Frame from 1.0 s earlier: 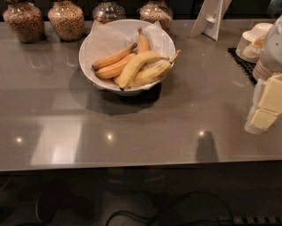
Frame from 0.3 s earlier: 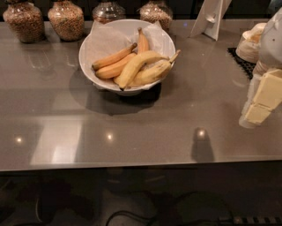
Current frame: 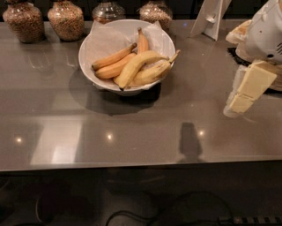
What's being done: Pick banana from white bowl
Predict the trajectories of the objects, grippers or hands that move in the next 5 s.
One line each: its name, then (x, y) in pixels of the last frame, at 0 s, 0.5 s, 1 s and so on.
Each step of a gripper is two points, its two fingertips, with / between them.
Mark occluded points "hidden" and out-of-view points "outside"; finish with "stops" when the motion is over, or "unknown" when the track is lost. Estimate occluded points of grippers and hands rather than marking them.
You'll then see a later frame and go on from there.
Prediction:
robot gripper: (229, 113)/(228, 39) (200, 94)/(200, 21) (171, 75)/(170, 5) (155, 67)/(152, 0) (149, 64)/(144, 0) (148, 55)/(141, 4) (147, 46)/(138, 9) (146, 42)/(136, 15) (144, 48)/(136, 26) (145, 57)/(136, 35) (147, 62)/(137, 41)

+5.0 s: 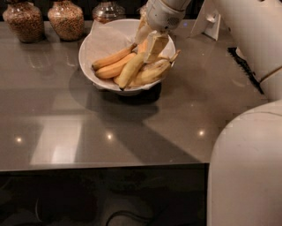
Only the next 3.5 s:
yellow banana: (139, 64) (139, 64) (139, 64) (139, 64) (139, 64) (139, 65) (137, 65) (132, 58)
robot gripper: (147, 62)/(137, 41) (148, 63)/(138, 44) (148, 64)/(138, 45) (149, 66)/(139, 49) (149, 68)/(139, 52) (147, 68)/(139, 54) (147, 68)/(140, 55) (143, 59)/(135, 45)

